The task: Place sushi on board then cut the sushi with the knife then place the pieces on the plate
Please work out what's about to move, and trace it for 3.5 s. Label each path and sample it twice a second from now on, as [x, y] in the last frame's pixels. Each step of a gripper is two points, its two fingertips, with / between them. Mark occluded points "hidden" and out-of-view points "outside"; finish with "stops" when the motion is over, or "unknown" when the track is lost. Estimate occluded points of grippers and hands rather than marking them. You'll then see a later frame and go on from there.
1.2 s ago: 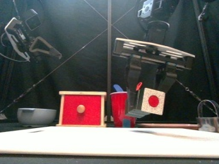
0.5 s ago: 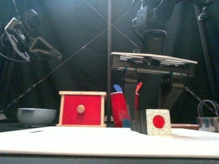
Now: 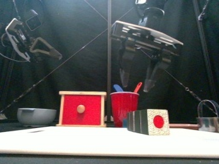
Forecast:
robot's left gripper: [56, 53]/[56, 53] [56, 53]/[56, 53] [58, 52]/[58, 52] [59, 52]/[59, 52] [59, 54]/[59, 54] [58, 56]/[58, 56] [57, 57]/[57, 57] [57, 58]/[57, 58]
robot's right gripper: [125, 70]/[146, 76] [137, 51]/[148, 59] [141, 65]/[147, 73] [135, 73]/[138, 83] [133, 78]/[136, 88] [134, 81]/[137, 92] [134, 84]/[137, 94] [135, 87]/[136, 92]

